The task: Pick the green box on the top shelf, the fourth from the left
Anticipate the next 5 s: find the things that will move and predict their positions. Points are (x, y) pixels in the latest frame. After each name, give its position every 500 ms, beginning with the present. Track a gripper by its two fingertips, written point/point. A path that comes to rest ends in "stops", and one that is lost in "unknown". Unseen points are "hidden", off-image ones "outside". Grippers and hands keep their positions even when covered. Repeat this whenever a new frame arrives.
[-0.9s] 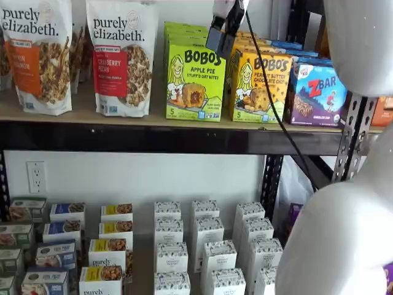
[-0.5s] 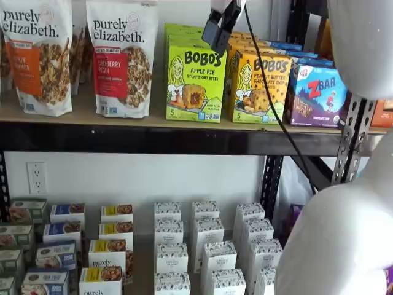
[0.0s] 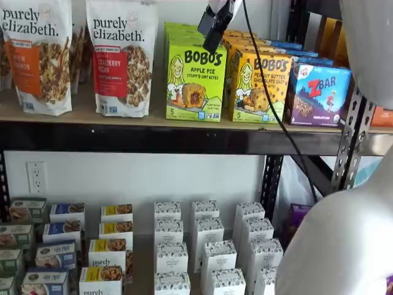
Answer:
black two-finger gripper: (209, 50)/(203, 33) (210, 52)/(204, 34) (212, 56)/(206, 38) (213, 61)/(207, 43) (212, 66)/(206, 48) (211, 70)/(205, 52) (210, 73)/(205, 54) (210, 73)/(205, 55) (209, 72)/(205, 56) (207, 72)/(205, 60) (207, 70)/(204, 61)

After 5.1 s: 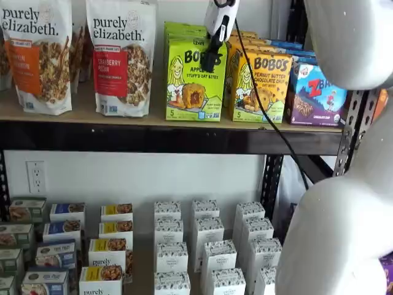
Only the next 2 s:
green Bobo's apple pie box: (195, 80) (196, 76) (197, 73) (206, 76) (216, 82)
black two-finger gripper: (207, 70)/(204, 61) (208, 66)/(205, 57) (210, 64)/(207, 55) (219, 66)/(216, 57) (230, 72)/(226, 63)

